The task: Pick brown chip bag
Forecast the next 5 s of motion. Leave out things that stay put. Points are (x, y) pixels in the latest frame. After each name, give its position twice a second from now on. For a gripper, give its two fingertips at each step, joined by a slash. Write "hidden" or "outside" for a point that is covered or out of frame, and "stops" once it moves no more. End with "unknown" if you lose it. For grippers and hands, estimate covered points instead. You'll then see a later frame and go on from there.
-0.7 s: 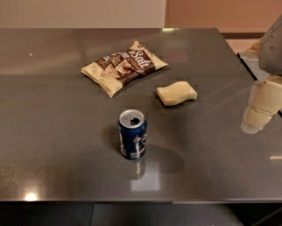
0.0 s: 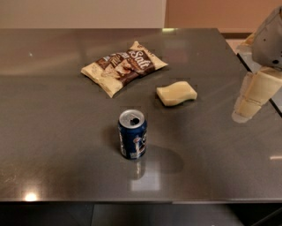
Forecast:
robot gripper: (240, 121)/(235, 115) (220, 104)/(216, 100) (201, 88)/(197, 84) (181, 78)/(178, 74) (160, 78)/(158, 75) (151, 77)/(149, 74) (145, 77)/(144, 73) (142, 78)/(141, 72) (140, 76)/(139, 71) (141, 71)/(140, 68) (145, 64)/(144, 61)

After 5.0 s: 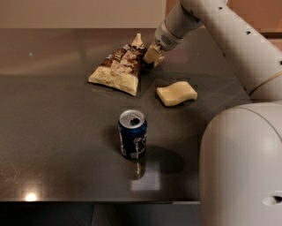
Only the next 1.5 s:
brown chip bag: (125, 66) (129, 57) (133, 48) (136, 42)
robot gripper: (145, 64)/(144, 61) (148, 49)/(147, 46) (152, 34)/(150, 31) (154, 25)/(152, 21)

